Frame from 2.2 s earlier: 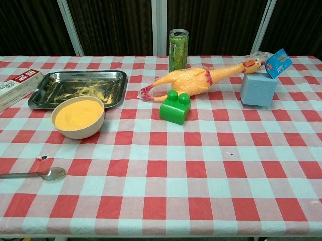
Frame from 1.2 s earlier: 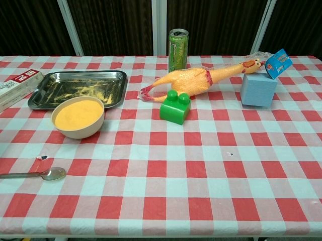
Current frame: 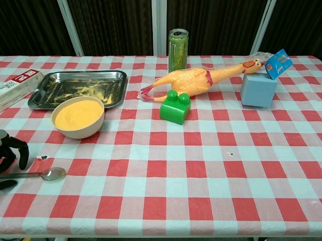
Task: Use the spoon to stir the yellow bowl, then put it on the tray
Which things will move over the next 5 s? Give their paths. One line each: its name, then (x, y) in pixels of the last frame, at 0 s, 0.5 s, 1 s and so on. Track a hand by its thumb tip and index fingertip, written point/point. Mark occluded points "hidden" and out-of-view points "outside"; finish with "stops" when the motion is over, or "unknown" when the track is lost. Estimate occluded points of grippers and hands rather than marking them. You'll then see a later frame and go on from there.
translucent gray spoon: (33, 174) (33, 174) (29, 156) (54, 104) (58, 108) (60, 110) (60, 110) (60, 110) (59, 108) (58, 96) (66, 95)
five-fingered robot hand: (16, 183)/(23, 168) (19, 179)/(24, 171) (14, 156)/(18, 149) (40, 103)/(43, 97) (42, 105)/(48, 99) (44, 103)/(55, 93) (49, 110)/(55, 103) (49, 110)/(55, 105) (48, 106)/(52, 101) (45, 90)/(50, 85) (53, 86)/(58, 82)

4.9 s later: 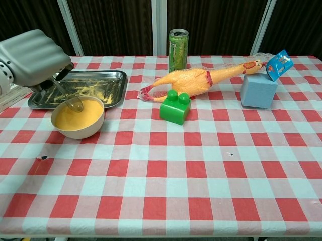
translucent gray spoon: (66, 94) (68, 101) (71, 107) (65, 98) (64, 96) (66, 100) (69, 105) (62, 99) (58, 93) (61, 93) (64, 102)
five-fingered robot hand: (52, 84)/(57, 79) (56, 97)/(62, 91) (62, 105)/(67, 99) (52, 94)/(57, 89) (50, 87)/(55, 82) (53, 96)/(60, 91) (58, 102)/(64, 96) (48, 93)/(51, 88) (44, 86)/(48, 82) (48, 83)/(55, 78) (55, 92)/(62, 87)

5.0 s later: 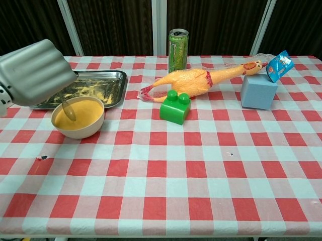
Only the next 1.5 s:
translucent gray spoon: (64, 102) (59, 77) (61, 66) (73, 81)
five-fingered robot hand: (55, 92)/(62, 87) (46, 66)/(50, 61) (52, 65)/(53, 62) (53, 69)/(55, 53)

